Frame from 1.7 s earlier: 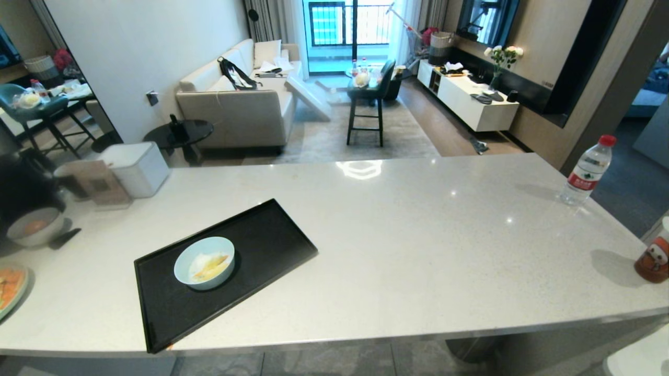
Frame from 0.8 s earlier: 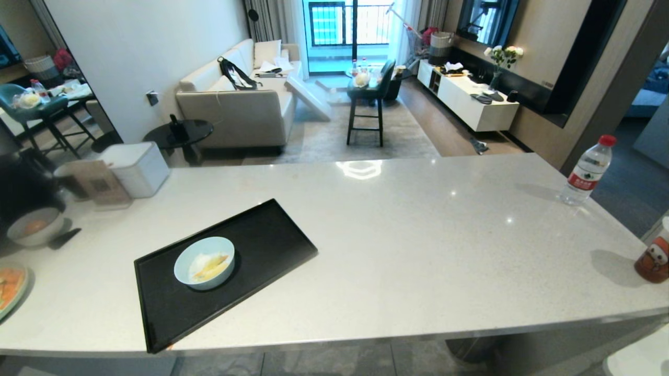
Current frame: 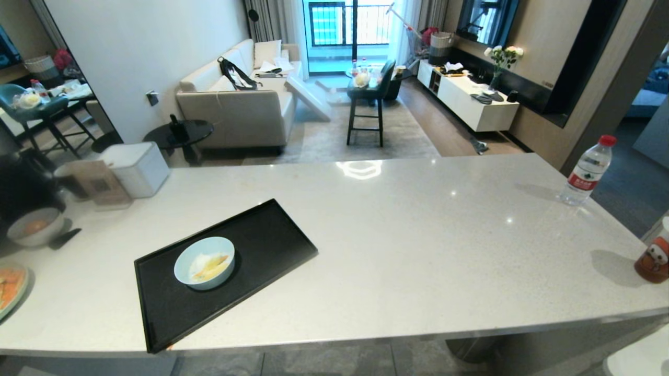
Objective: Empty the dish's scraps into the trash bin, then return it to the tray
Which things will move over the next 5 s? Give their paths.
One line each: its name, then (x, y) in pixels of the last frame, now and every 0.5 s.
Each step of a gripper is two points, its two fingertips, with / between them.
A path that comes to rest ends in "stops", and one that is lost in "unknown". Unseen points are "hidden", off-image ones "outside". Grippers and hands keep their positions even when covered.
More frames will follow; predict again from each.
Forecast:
robot's left gripper: outside (53, 303)/(55, 303) (133, 237)/(134, 238) (153, 225)/(155, 225) (139, 244)/(171, 252) (143, 257)/(184, 268) (150, 249)/(194, 260) (152, 254)/(196, 265) (157, 254)/(200, 264) (159, 259)/(202, 269) (168, 258)/(192, 264)

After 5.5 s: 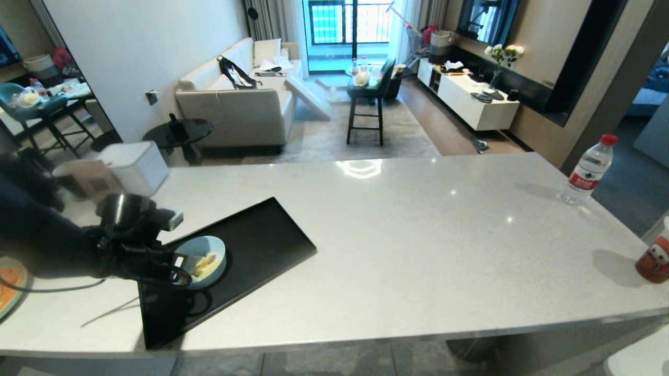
light blue bowl with food scraps: (197, 262) (196, 269) (194, 275) (193, 278) (193, 277) (193, 278) (192, 280) (190, 287) (189, 288) (190, 283) (180, 286)
robot's left gripper: (175, 268)/(177, 269) (175, 279)/(176, 280) (172, 284)/(174, 284) (172, 284)/(173, 284) (173, 283)/(174, 283) (171, 286)/(173, 286) (169, 282)/(171, 283) (165, 289)/(167, 289) (164, 289)/(165, 289) (164, 281)/(165, 281) (164, 282)/(166, 282)

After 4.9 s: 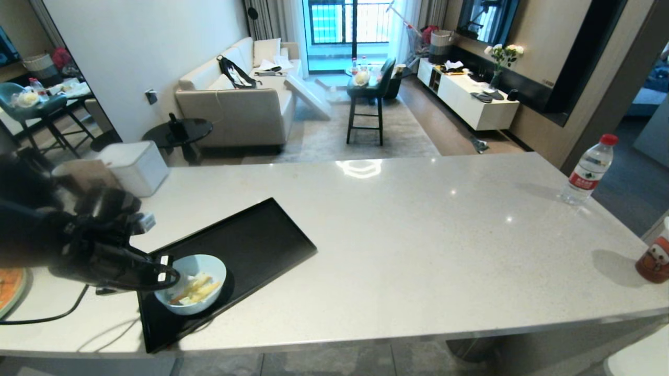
light blue bowl with food scraps: (190, 284) (153, 291) (117, 303) (96, 344) (73, 366) (81, 372) (89, 374) stops
robot's left gripper: (165, 284)/(166, 284) (150, 278)/(151, 277) (83, 308)/(85, 307) (58, 355)/(61, 354) outside outside outside stops

